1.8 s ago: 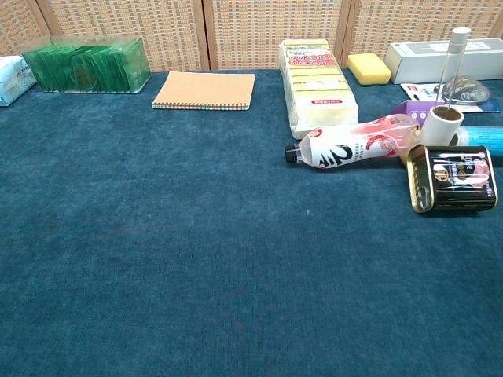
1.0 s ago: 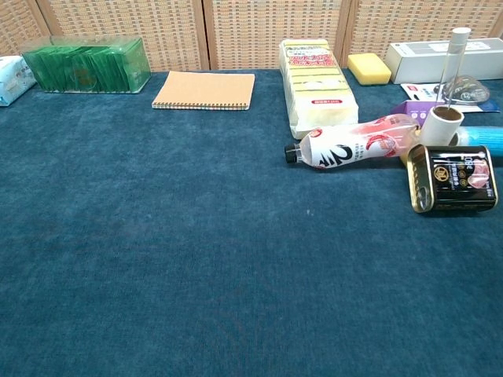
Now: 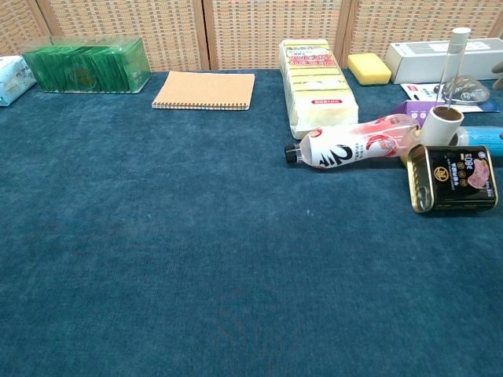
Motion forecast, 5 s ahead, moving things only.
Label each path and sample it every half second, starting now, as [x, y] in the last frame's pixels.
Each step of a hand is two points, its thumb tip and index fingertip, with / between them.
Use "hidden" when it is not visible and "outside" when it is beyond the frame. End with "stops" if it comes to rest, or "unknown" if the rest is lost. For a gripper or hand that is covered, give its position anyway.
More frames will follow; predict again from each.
clear test tube with white stopper: [448, 90] [448, 90] [448, 90] [448, 90] [448, 90] [447, 91] [448, 92] [453, 95] [450, 92] [446, 82] [448, 65]
right robot hand: [501, 135]/[493, 71] [489, 125]/[483, 64] [478, 115]/[474, 58] [459, 114]/[456, 60] [443, 114]/[440, 67] [434, 112]/[431, 74] [430, 107]/[431, 77] [426, 104]/[433, 82] [420, 98]/[434, 81] [416, 85]/[435, 69] [417, 64]/[441, 47]

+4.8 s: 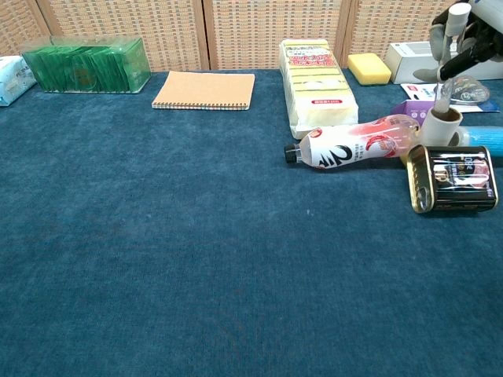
clear test tube with white stopper: [446, 72] [451, 53] [482, 49] [501, 86] hidden hidden hidden hidden hidden hidden hidden
right robot hand: [416, 74]/[438, 58] [418, 49]/[446, 31] [442, 11]/[470, 0] [468, 13]/[497, 0] outside outside outside outside outside outside outside

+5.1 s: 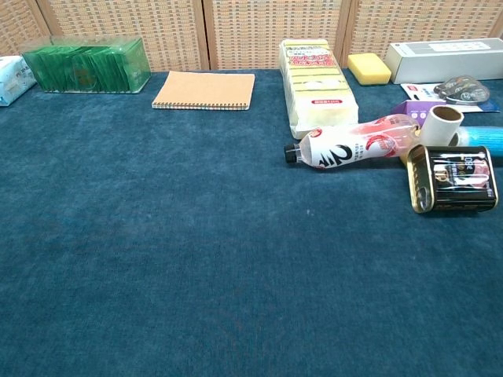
clear test tube with white stopper: hidden hidden hidden [499, 47] [489, 34] [472, 32] [468, 35] [473, 33] [466, 37] [464, 49] [466, 66]
right robot hand: outside outside outside outside outside [430, 0]/[458, 0] [433, 0]/[461, 0] [439, 0]/[466, 0] [431, 15]/[460, 7] [422, 39]/[453, 31] [422, 64]/[445, 53]

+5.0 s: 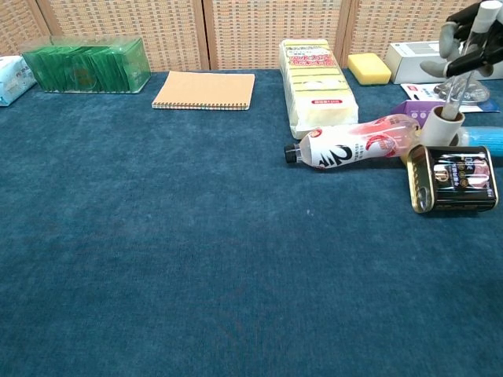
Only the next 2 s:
clear test tube with white stopper: [466, 68] [457, 85] [451, 93] [462, 96] [457, 96]
right robot hand: [422, 65]/[445, 55] [415, 86]/[433, 75] [426, 81]/[426, 57] [474, 68]/[465, 13] outside

